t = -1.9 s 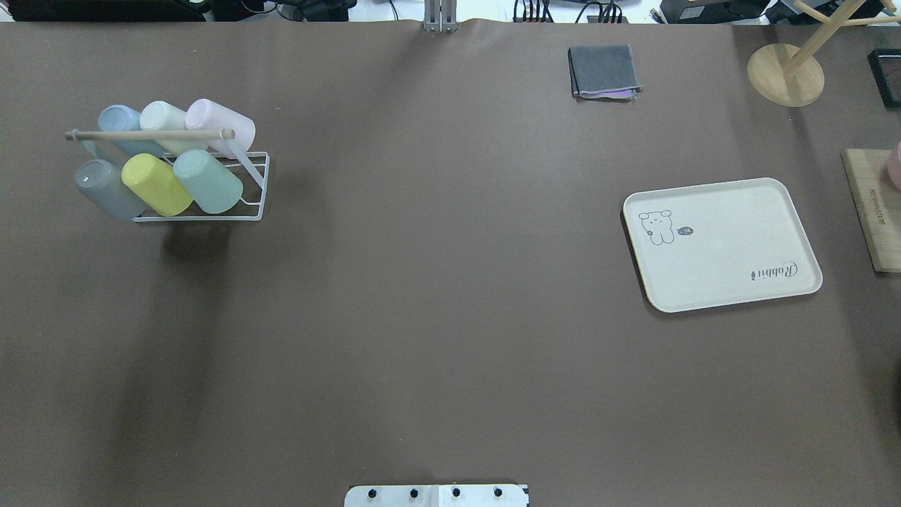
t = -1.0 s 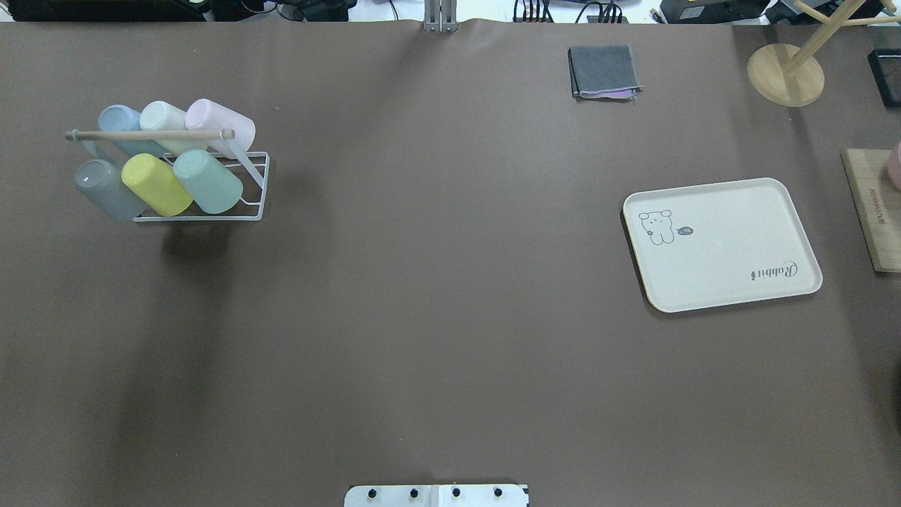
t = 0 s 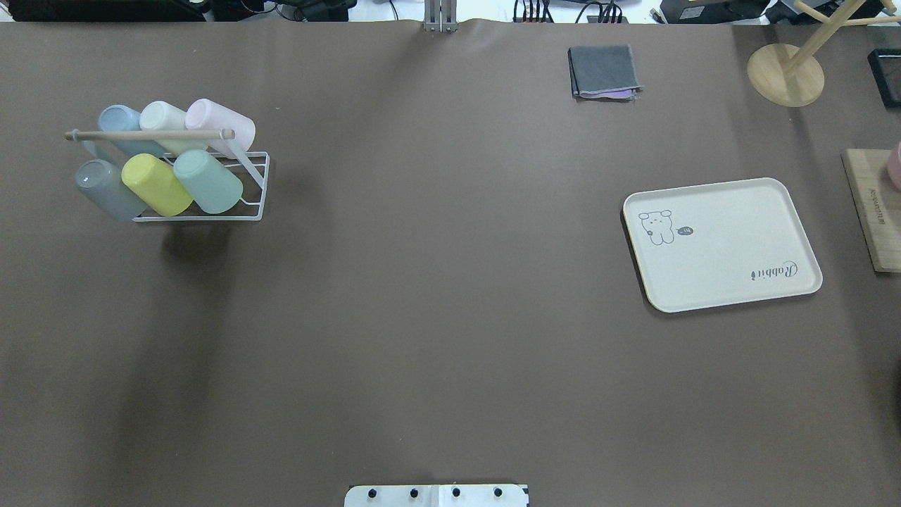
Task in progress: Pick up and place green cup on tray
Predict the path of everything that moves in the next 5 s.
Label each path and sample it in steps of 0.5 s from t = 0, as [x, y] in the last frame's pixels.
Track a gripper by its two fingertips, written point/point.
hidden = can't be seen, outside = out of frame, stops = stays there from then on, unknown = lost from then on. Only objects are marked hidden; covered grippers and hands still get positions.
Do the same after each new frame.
robot's left gripper: outside outside outside outside outside/[7, 250] [46, 187]/[81, 246] [120, 188]/[140, 251] [160, 162]/[156, 224] [185, 141]/[165, 199] [206, 150]/[178, 202] [229, 167]/[191, 211]
robot's right gripper: outside outside outside outside [867, 224]/outside [813, 222]/[855, 214] [798, 229]/[839, 219] [792, 235]/[832, 225] [787, 238]/[821, 229] [787, 234]/[805, 231] [792, 229]/[793, 229]

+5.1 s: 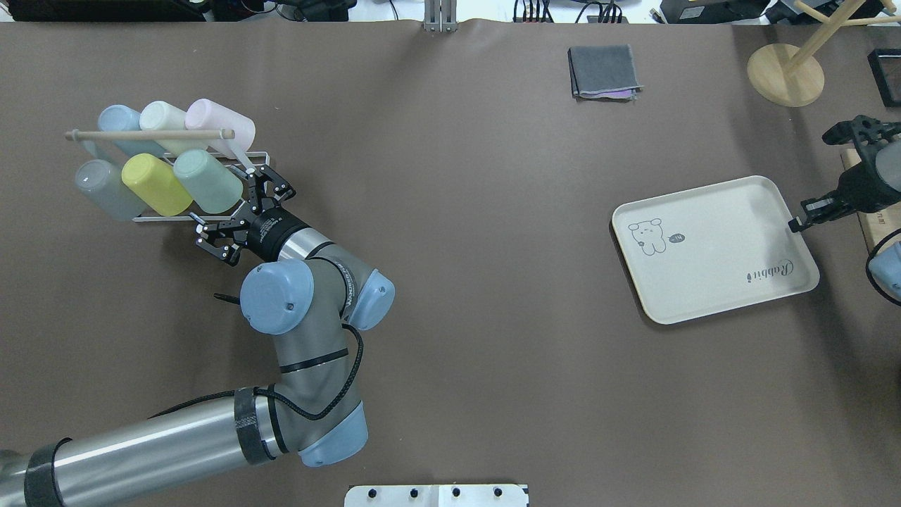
green cup: [208, 182] [208, 182] [208, 181] [208, 180] [207, 178] [207, 177] [206, 177] [206, 177] [206, 175] [204, 169] [193, 159]
white rabbit tray: [715, 249] [734, 209] [707, 173] [625, 158] [560, 165] [509, 182] [482, 201] [466, 200] [448, 206] [440, 224] [442, 232]
robot's left gripper: [231, 169]/[193, 212] [230, 170]/[191, 208] [231, 163]/[191, 198] [228, 155]/[188, 186] [219, 152]/[179, 184] [221, 153]/[179, 186] [221, 156]/[177, 190] [221, 156]/[177, 189] [218, 153]/[180, 181] [213, 147]/[179, 171] [199, 134]/[163, 160]
robot's right gripper: [793, 227]/[795, 227] [824, 197]/[825, 197] [802, 152]/[803, 152] [707, 152]/[709, 152] [640, 149]/[642, 149] [585, 171]/[586, 171] [566, 186]/[568, 186] [548, 180]/[550, 180] [531, 190]/[533, 190] [523, 209]/[525, 209] [526, 214]/[534, 213]

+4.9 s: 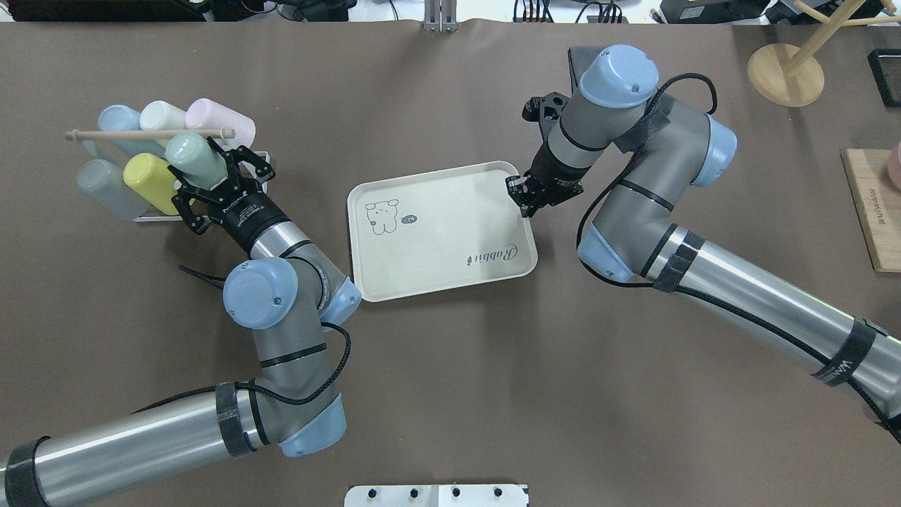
green cup: [197, 162] [182, 150] [229, 172] [284, 197] [376, 199] [434, 175] [449, 150] [438, 163] [436, 177] [438, 197] [439, 204]
robot's left gripper: [203, 138]/[168, 163] [190, 126]/[153, 155] [174, 158]/[161, 201] [246, 205]/[267, 239] [349, 209]/[383, 229] [422, 183]/[457, 199] [427, 163]/[463, 175] [415, 178]/[450, 186] [417, 192]/[452, 198] [420, 212]/[454, 216] [420, 215]/[455, 218]
robot's right gripper: [527, 214]/[529, 214] [530, 184]/[561, 184] [663, 86]/[716, 96] [849, 117]/outside outside outside stops

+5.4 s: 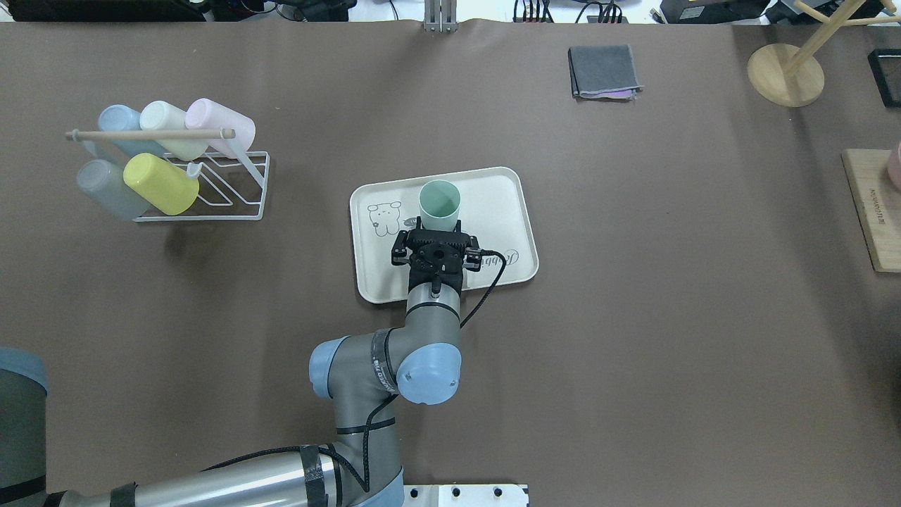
robot's left gripper: [422, 219]/[457, 222] [423, 224]/[459, 228] [417, 227]/[466, 233] [416, 227]/[468, 235] [416, 218]/[469, 230] [391, 155]/[446, 178] [311, 78]/[363, 106] [154, 26]/[207, 57] outside/[14, 83] outside outside

